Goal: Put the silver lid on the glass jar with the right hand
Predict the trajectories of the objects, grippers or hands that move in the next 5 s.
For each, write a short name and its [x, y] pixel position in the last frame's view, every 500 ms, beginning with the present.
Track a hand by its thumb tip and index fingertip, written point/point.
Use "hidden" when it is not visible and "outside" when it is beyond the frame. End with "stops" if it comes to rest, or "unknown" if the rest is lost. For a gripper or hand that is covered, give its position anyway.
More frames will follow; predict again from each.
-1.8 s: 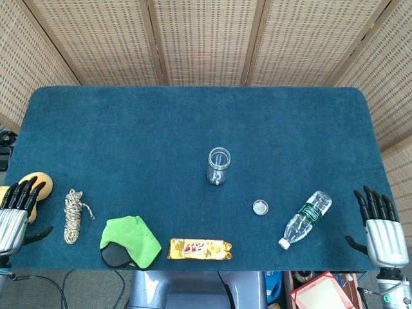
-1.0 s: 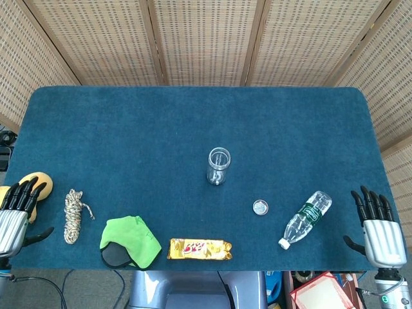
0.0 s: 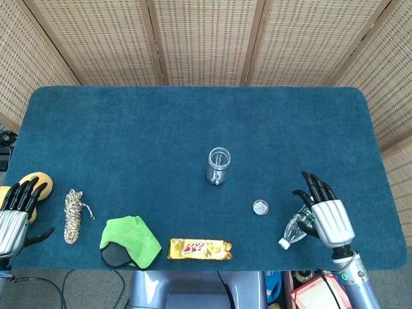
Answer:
silver lid: [260, 207] [260, 207] [260, 207] [260, 207] [260, 207] [260, 207] [260, 207] [260, 207] [260, 204] [261, 191] [258, 173]
left robot hand: [54, 228]/[46, 183] [55, 228]/[48, 183] [57, 229]/[51, 183] [57, 229]/[52, 184] [58, 229]/[53, 184] [59, 229]/[54, 184] [60, 229]/[55, 184] [60, 229]/[55, 184] [59, 228]/[54, 184] [55, 227]/[47, 182] [50, 221]/[39, 174]
right robot hand: [299, 223]/[294, 192] [278, 217]/[274, 196] [264, 214]/[261, 200] [262, 212]/[260, 202] [261, 211]/[259, 203] [260, 211]/[259, 204] [259, 211]/[258, 205] [259, 211]/[259, 206] [259, 207]/[259, 202] [262, 194]/[262, 188] [259, 175]/[258, 169]

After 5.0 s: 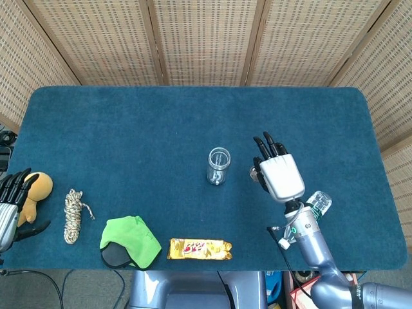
silver lid: [258, 173] [237, 167] [220, 161] [213, 158] [214, 156] [218, 156] stops
left robot hand: [50, 221]/[39, 174] [51, 220]/[40, 173] [52, 218]/[40, 171] [51, 218]/[39, 171] [53, 218]/[42, 171] [53, 218]/[42, 171] [53, 218]/[42, 171] [53, 218]/[42, 171] [52, 218]/[40, 171] [50, 216]/[37, 169] [48, 215]/[33, 168]
right robot hand: [259, 175]/[258, 169] [238, 169]/[235, 160] [221, 163]/[216, 153] [215, 160]/[208, 149] [215, 158]/[207, 147] [220, 158]/[212, 145] [222, 160]/[215, 142] [224, 161]/[214, 138] [230, 171]/[220, 148] [232, 175]/[221, 152] [230, 176]/[220, 152]

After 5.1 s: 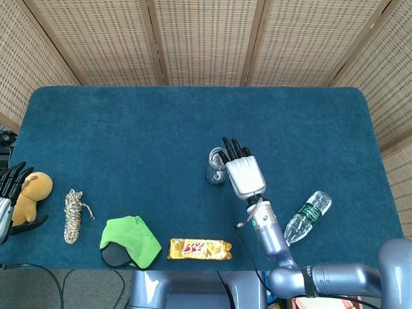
right robot hand: [230, 176]/[220, 153] [229, 176]/[219, 153] [227, 177]/[216, 154] [226, 177]/[216, 154] [226, 177]/[216, 154] [225, 178]/[215, 156] [225, 178]/[215, 156] [226, 176]/[216, 153] [228, 174]/[217, 152] [231, 172]/[221, 147] [253, 176]/[245, 146]

